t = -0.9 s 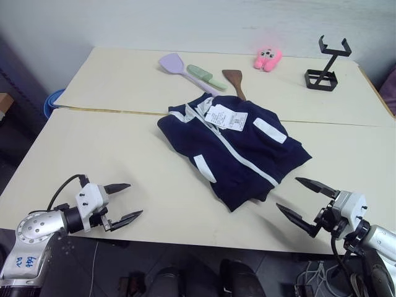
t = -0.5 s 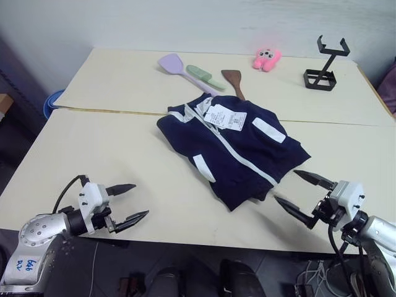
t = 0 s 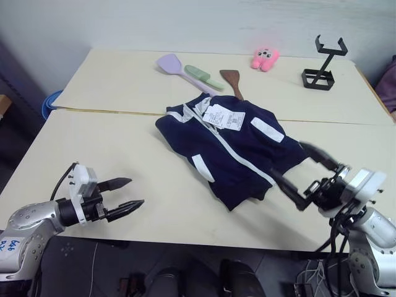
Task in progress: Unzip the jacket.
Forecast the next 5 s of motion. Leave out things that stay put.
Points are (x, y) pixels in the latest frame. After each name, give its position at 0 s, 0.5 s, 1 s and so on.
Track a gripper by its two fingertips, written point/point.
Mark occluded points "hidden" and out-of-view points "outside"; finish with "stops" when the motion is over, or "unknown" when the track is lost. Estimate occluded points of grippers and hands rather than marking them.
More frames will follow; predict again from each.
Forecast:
navy blue zip jacket: (233, 148) (238, 148) (241, 156) (239, 171) (240, 180) (241, 189) (240, 193) stops
left gripper: (132, 180)/(144, 201) (154, 135)/(163, 163) (180, 156)/(184, 171) (199, 191)/(199, 195) (201, 181)/(201, 194) (202, 171)/(204, 193) (204, 167)/(207, 192) (204, 169)/(209, 192) (204, 169)/(209, 191) (203, 169)/(208, 192) (202, 170)/(207, 195)
right gripper: (299, 143)/(270, 169) (254, 164)/(238, 194) (246, 185)/(238, 200) (249, 212)/(247, 215) (247, 191)/(245, 205) (245, 170)/(243, 195) (234, 156)/(232, 186) (220, 152)/(220, 182) (216, 162)/(218, 177) (217, 171)/(218, 174) outside

